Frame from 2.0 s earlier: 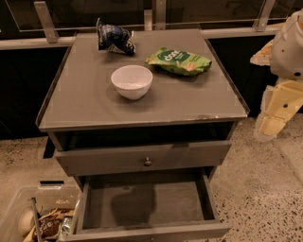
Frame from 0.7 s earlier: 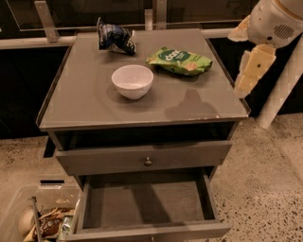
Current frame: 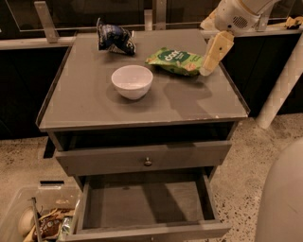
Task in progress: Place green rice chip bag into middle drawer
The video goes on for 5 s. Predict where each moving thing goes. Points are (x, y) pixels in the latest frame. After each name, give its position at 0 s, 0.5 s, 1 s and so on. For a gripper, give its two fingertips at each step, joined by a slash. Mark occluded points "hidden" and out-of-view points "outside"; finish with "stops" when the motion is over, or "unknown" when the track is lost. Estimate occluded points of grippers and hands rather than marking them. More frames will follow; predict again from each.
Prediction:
robot gripper: (205, 73)/(201, 26) (203, 70)/(199, 22) (203, 63)/(200, 15) (200, 59)/(201, 13) (198, 55)/(201, 7) (194, 60)/(196, 15) (189, 71)/(192, 31) (183, 80)/(186, 43) (181, 85)/(185, 49) (179, 82)/(182, 52) (178, 77)/(179, 56)

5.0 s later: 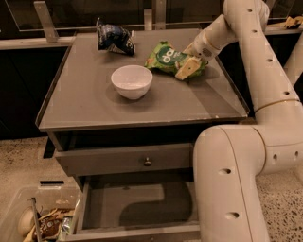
green rice chip bag: (175, 60) (175, 59) (186, 57) (203, 54) (220, 51) (238, 36) (242, 33) (243, 61) (242, 109) (237, 155) (230, 174)
robot gripper: (178, 77)/(179, 56) (178, 73)/(179, 58) (189, 70)/(191, 56) (206, 67)/(208, 52) (223, 65)/(226, 47) (241, 53)/(246, 29) (245, 51)/(251, 26) (246, 80)/(251, 54) (247, 129)/(250, 102) (244, 175)/(245, 148) (238, 193)/(237, 168)

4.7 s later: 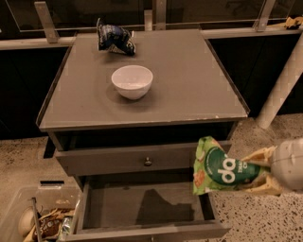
green rice chip bag: (233, 168) (228, 177) (208, 186) (179, 194) (166, 201) (163, 207) (160, 213) (158, 212) (157, 201) (157, 195) (156, 195)
robot gripper: (240, 188)/(240, 163) (236, 196)/(235, 171) (217, 203)/(215, 180) (186, 208)/(185, 188) (172, 213)/(170, 195) (168, 220)/(167, 202) (166, 227)/(166, 209) (164, 226)/(164, 209) (163, 216)/(163, 200) (162, 210)/(164, 194) (162, 209)/(163, 193)

